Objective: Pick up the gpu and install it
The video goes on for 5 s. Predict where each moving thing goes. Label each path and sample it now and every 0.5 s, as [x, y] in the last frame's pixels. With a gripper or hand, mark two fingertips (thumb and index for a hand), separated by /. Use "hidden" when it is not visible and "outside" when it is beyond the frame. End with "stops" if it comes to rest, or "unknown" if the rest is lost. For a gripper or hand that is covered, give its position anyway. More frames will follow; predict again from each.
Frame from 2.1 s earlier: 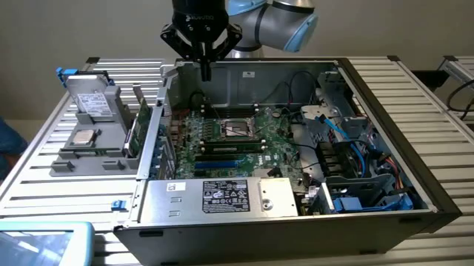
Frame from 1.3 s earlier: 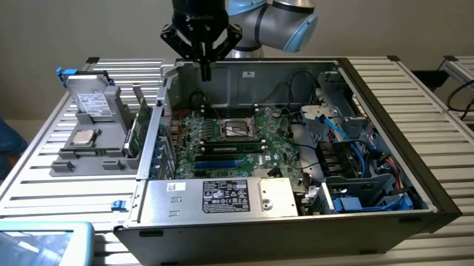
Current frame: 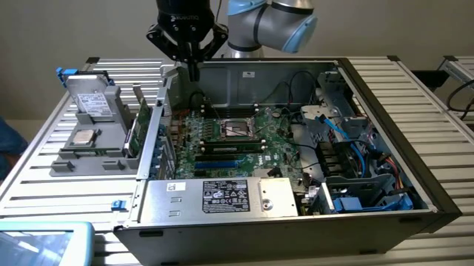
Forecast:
red ball: hidden hidden hidden hidden hidden hidden hidden hidden [6, 11] [21, 2] [27, 1]
human hand: outside outside outside outside outside outside outside outside [13, 7]/[15, 18] [24, 2]/[31, 10] [27, 2]/[37, 9]
gripper: [195, 78]/[194, 78] [183, 78]/[182, 78] [171, 78]/[170, 78] [158, 79]/[157, 79] [145, 79]/[144, 79] [133, 80]/[131, 80] [120, 81]/[119, 81] [113, 82]/[112, 82] [112, 82]/[111, 82] stops

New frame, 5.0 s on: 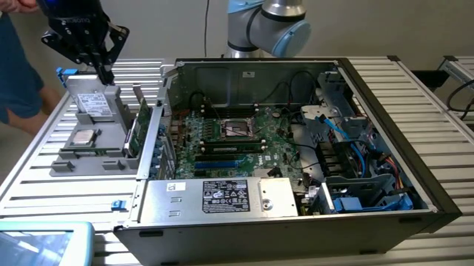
human hand: [27, 2]/[37, 9] [26, 2]/[36, 8] [26, 2]/[36, 9] [28, 5]/[38, 14] [30, 8]/[39, 17] [31, 12]/[39, 21] [33, 16]/[39, 24] [34, 18]/[39, 26] outside outside outside
gripper: [109, 81]/[108, 81] [108, 81]/[107, 81] [108, 81]/[107, 81] [108, 81]/[107, 81] [112, 81]/[104, 82] [117, 82]/[99, 83] [120, 85]/[98, 86] [118, 89]/[96, 90] [118, 92]/[97, 94] [120, 96]/[99, 97] [124, 100]/[104, 101]

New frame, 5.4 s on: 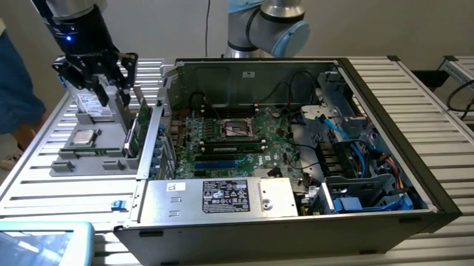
gripper: [127, 102]/[107, 103] [129, 104]/[109, 104] [130, 107]/[110, 107] [131, 110]/[112, 111] [132, 111]/[113, 112] [133, 112]/[113, 113] [134, 115]/[115, 116] [136, 116]/[117, 117] [136, 118]/[118, 119] [136, 120]/[118, 121] [137, 121]/[119, 122]

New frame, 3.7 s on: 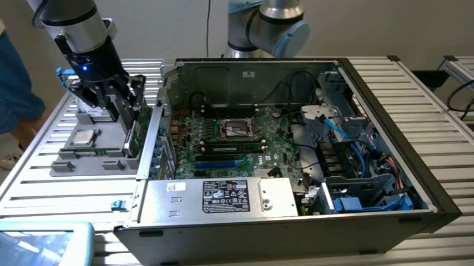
red ball: hidden hidden hidden hidden hidden [23, 104] [6, 105] hidden hidden hidden hidden
human hand: outside outside outside outside outside [25, 94]/[19, 101] [10, 95]/[6, 103] outside outside outside outside
gripper: [136, 117]/[118, 118] [136, 118]/[118, 119] [136, 121]/[118, 122] [137, 121]/[119, 122] [138, 123]/[121, 124] [140, 126]/[122, 127] [141, 128]/[124, 129] [141, 129]/[124, 130] stops

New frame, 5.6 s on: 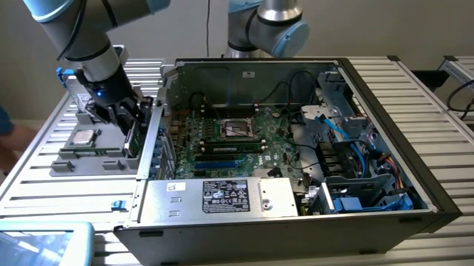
green graphics card: [138, 127] [138, 127] [138, 127] [138, 127] [138, 127] [138, 127] [137, 127] [135, 124] [132, 119] [129, 114] [126, 108]
gripper: [144, 132]/[128, 132] [145, 132]/[128, 133] [145, 132]/[129, 133] [145, 132]/[129, 133] [145, 132]/[129, 133] [145, 133]/[129, 133] [141, 133]/[133, 134] [141, 132]/[133, 132] [138, 125]/[130, 125] [135, 118]/[127, 118] [132, 110]/[123, 111]

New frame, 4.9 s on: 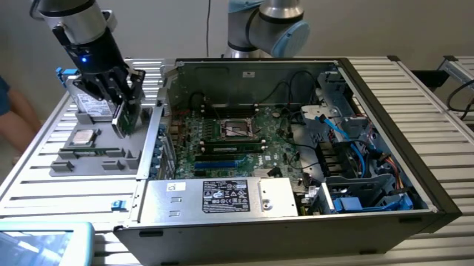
green graphics card: [127, 109] [124, 102] [121, 95] [118, 87] [115, 78] [114, 70] [114, 64] [118, 60] stops
gripper: [133, 112]/[124, 112] [130, 104]/[121, 104] [126, 95]/[117, 96] [123, 86]/[113, 87] [120, 77]/[110, 77] [118, 67]/[108, 68] [120, 62]/[109, 62] [124, 57]/[114, 58] [127, 55]/[117, 55] stops

